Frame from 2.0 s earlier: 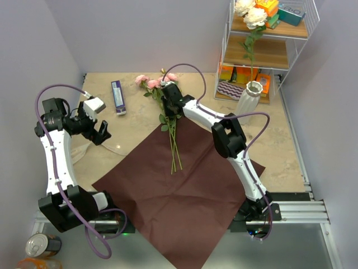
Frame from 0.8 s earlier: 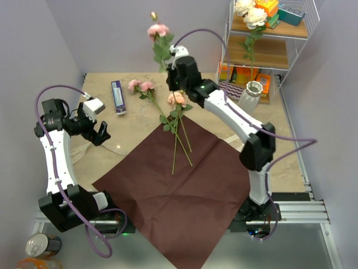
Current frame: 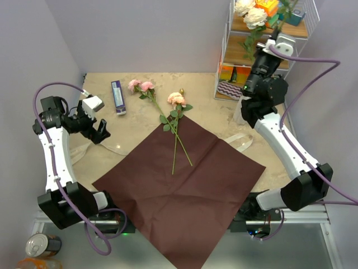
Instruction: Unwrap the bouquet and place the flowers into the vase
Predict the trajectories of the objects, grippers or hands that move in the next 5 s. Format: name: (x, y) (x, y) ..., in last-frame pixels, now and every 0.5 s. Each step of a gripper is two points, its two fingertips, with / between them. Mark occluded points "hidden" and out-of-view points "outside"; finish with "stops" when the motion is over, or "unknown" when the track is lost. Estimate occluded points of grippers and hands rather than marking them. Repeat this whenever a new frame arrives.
pink rose stem with bud: (282, 16) (308, 15) (314, 14) (316, 27) (309, 44) (310, 47) stops
pink rose stem with two blooms: (160, 112) (160, 112) (160, 112) (160, 112) (160, 112) (160, 112) (160, 112) (159, 111) (158, 108) (157, 105) (178, 79)
robot's right gripper: (279, 26)/(280, 26) (299, 27)/(299, 27) (299, 30)/(299, 30) (284, 42)/(294, 49) (252, 57)/(265, 61) (198, 77)/(216, 74) (167, 114)/(177, 108) (152, 112)/(162, 105) (156, 115)/(162, 111) (158, 112)/(158, 112) (158, 76)/(158, 76)

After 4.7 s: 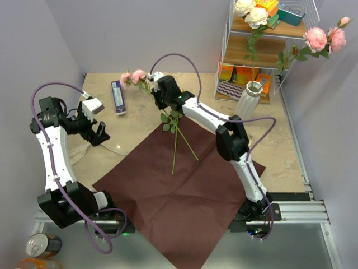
pink rose stem with two blooms: (157, 104) (198, 56) (275, 22) (300, 19) (303, 17) (301, 21) (298, 32) (296, 38) stops
peach rose stem: (176, 123) (176, 123) (176, 123) (176, 123) (176, 123) (176, 123) (176, 123) (176, 123) (176, 123) (176, 123) (177, 112)
robot's right gripper: (157, 102)/(157, 102) (180, 59)/(181, 59) (272, 32)/(272, 32) (295, 27)/(295, 27) (313, 17)/(314, 18) (296, 27)/(296, 27) (276, 35)/(293, 43) (231, 61)/(252, 62) (183, 98)/(203, 93) (176, 121)/(188, 119) (175, 119)/(184, 117)

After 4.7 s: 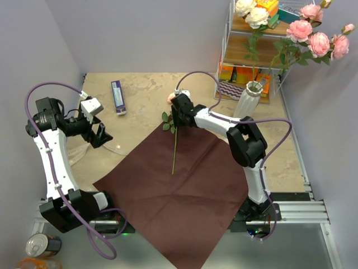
peach rose stem: (176, 123) (178, 103) (180, 82) (182, 61) (269, 23) (284, 25) (292, 29) (287, 37) (283, 48) (286, 51) (290, 61)
robot's right gripper: (178, 122)/(187, 120) (173, 118)/(182, 117) (177, 120)/(177, 120) (182, 70)/(182, 70) (284, 20)/(284, 20) (291, 26)/(291, 27) (292, 29)/(292, 29) (284, 42)/(285, 42) (257, 49)/(279, 57) (239, 75)/(259, 77) (248, 72)/(269, 76)

